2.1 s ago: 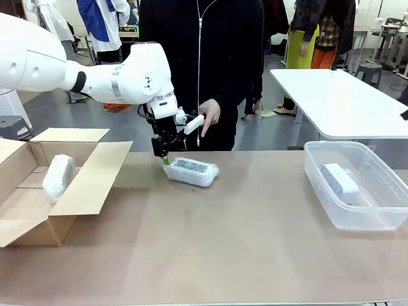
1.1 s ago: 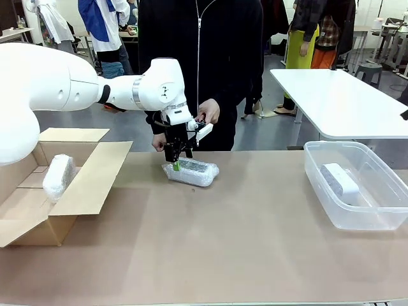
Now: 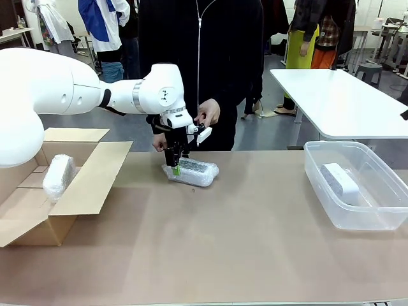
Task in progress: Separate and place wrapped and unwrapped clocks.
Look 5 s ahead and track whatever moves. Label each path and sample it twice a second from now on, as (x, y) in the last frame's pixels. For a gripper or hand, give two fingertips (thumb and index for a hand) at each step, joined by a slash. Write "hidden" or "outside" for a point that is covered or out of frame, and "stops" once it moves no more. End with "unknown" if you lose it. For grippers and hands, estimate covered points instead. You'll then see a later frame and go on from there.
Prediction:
bubble-wrapped clock: (191, 172) (191, 171) (190, 162) (186, 143) (181, 133) (181, 132) (181, 132) (181, 132) (185, 122) (156, 80) (120, 79)
hand on the right: (194, 120)/(205, 130) (194, 117)/(205, 127) (214, 86)/(218, 90) (228, 130)/(231, 131) (234, 149)/(237, 149) stops
robot's left gripper: (177, 174)/(186, 165) (180, 173)/(183, 169) (179, 163)/(184, 153) (175, 145)/(177, 139) (170, 134)/(172, 129) (168, 137)/(172, 125) (168, 137)/(172, 125) (168, 137)/(172, 125) (171, 134)/(174, 122) (163, 86)/(151, 75) (94, 89)/(74, 80)

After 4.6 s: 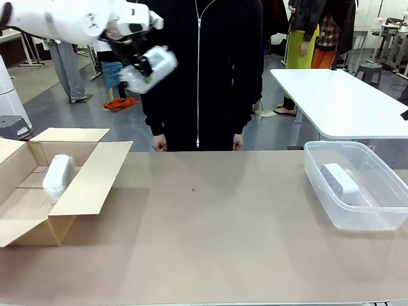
bubble-wrapped clock: (149, 69) (113, 81) (76, 93) (52, 109) (48, 130) (44, 148) (47, 157) (46, 163) stops
robot's left gripper: (149, 81)/(134, 70) (83, 91)/(62, 83) (56, 98)/(32, 96) (67, 122)/(48, 125) (60, 145)/(41, 150) (51, 153)/(30, 155) (54, 160)/(31, 162) (55, 161)/(29, 164) (51, 152)/(25, 153) (46, 134)/(19, 134) (46, 132)/(19, 131)

